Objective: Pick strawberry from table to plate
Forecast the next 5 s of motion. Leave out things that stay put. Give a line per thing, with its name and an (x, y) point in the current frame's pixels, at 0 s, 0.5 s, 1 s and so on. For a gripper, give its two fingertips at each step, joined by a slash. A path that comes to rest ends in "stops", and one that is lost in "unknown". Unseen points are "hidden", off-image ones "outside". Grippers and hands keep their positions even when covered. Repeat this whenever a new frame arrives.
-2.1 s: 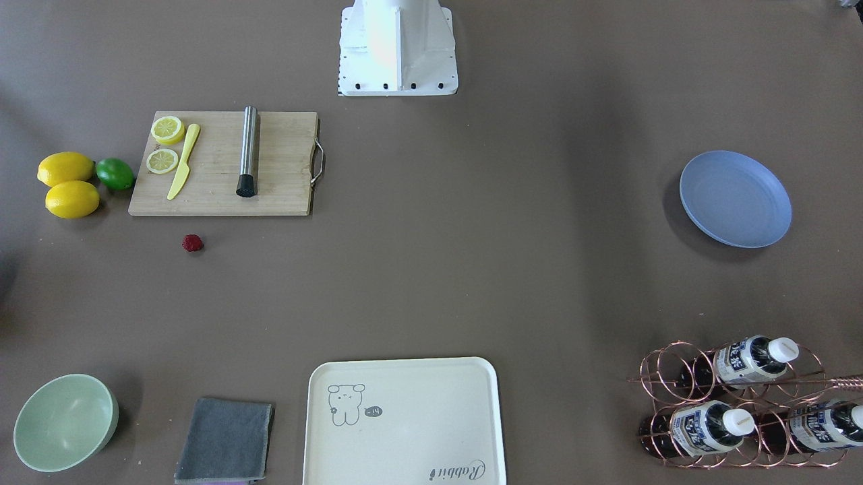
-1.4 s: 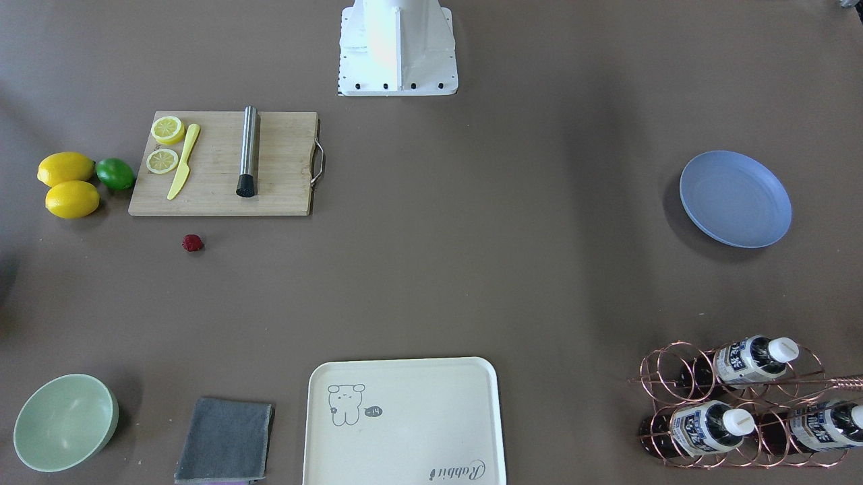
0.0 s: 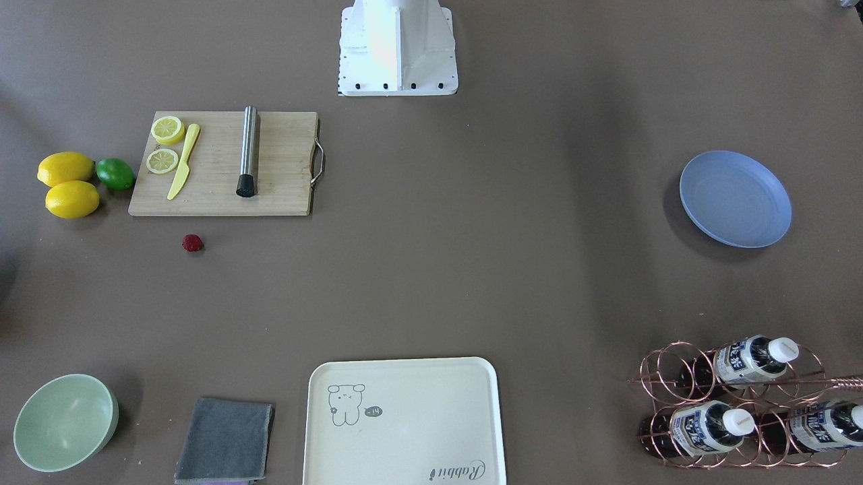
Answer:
robot's left gripper: outside outside outside outside outside outside outside/(831, 185) (841, 197)/(805, 197) (815, 209)/(781, 207) (806, 210)/(777, 209) (795, 212)/(775, 211)

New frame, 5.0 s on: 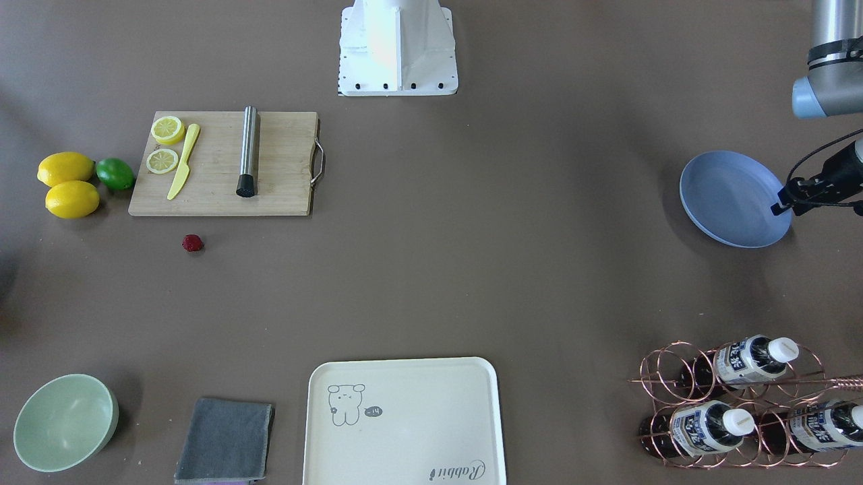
blue plate: (735, 199) (735, 208) (717, 212) (658, 203) (599, 194) (511, 201) (449, 205) (438, 202) (426, 199) (417, 197) (411, 200)
red strawberry: (193, 244) (193, 244) (193, 244) (193, 244) (193, 244) (193, 244) (193, 244) (193, 244) (193, 243) (203, 241) (245, 235)
robot's left gripper: (796, 211)/(775, 211) (785, 212)/(777, 212) (774, 211)/(771, 210) (736, 195)/(735, 194) (652, 183)/(650, 183) (547, 189)/(546, 189) (492, 181)/(490, 181) (484, 178)/(482, 179) (478, 178)/(477, 178) (467, 177)/(466, 177) (459, 179)/(456, 180)
robot's right gripper: outside outside outside outside (37, 224)/outside (130, 242)/(79, 251) (191, 244)/(143, 254) (212, 242)/(166, 252) (209, 245)/(181, 251) (209, 246)/(192, 250) (226, 248)/(209, 252)

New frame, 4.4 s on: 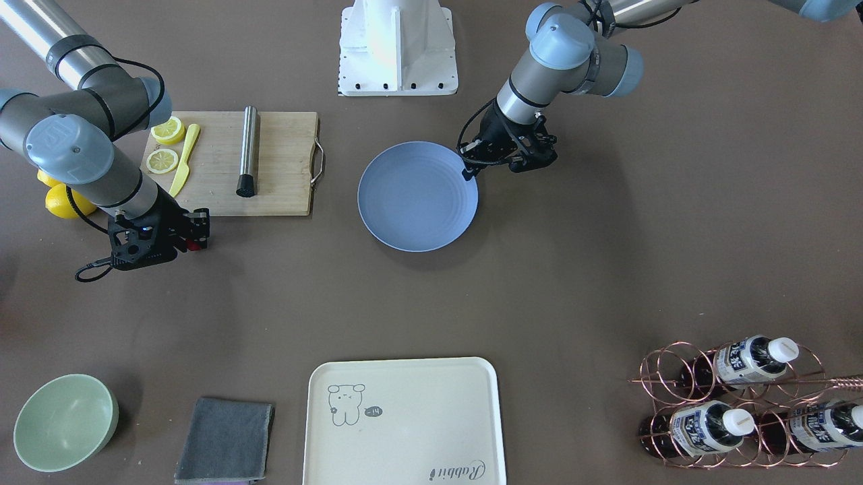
red strawberry: (194, 243) (236, 236) (279, 229) (345, 210) (391, 197) (402, 200) stops
robot's left gripper: (470, 177)/(468, 177) (460, 179)/(458, 179) (467, 177)/(446, 181) (507, 190)/(477, 195) (591, 203)/(554, 203) (624, 202)/(585, 201) (628, 199)/(588, 197) (644, 196)/(604, 195) (755, 194)/(712, 189) outside/(829, 164) outside
robot's right gripper: (207, 246)/(190, 250) (221, 247)/(204, 252) (277, 240)/(260, 243) (359, 213)/(342, 215) (406, 200)/(390, 202) (412, 204)/(397, 205) (413, 204)/(396, 205) (411, 206)/(367, 210) (245, 234)/(192, 243) outside outside

